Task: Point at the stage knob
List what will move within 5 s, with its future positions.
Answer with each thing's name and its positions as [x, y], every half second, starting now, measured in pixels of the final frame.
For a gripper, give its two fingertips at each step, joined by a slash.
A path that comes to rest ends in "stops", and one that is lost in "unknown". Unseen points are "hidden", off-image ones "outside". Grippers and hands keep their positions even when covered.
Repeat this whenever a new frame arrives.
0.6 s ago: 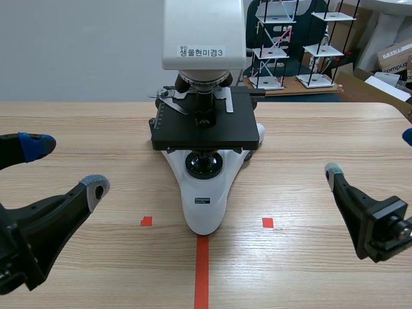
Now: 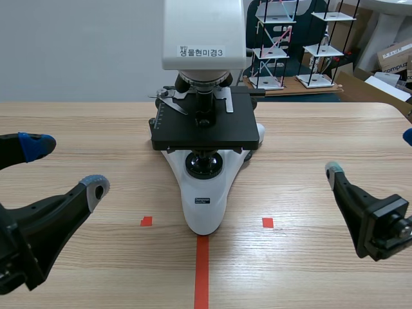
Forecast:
robot's right gripper: [344, 166]/outside [343, 167]/outside [370, 173]/[401, 160] [387, 184]/[387, 184] [325, 145]/[325, 145] [298, 127]/[299, 127] [287, 127]/[287, 127] stops

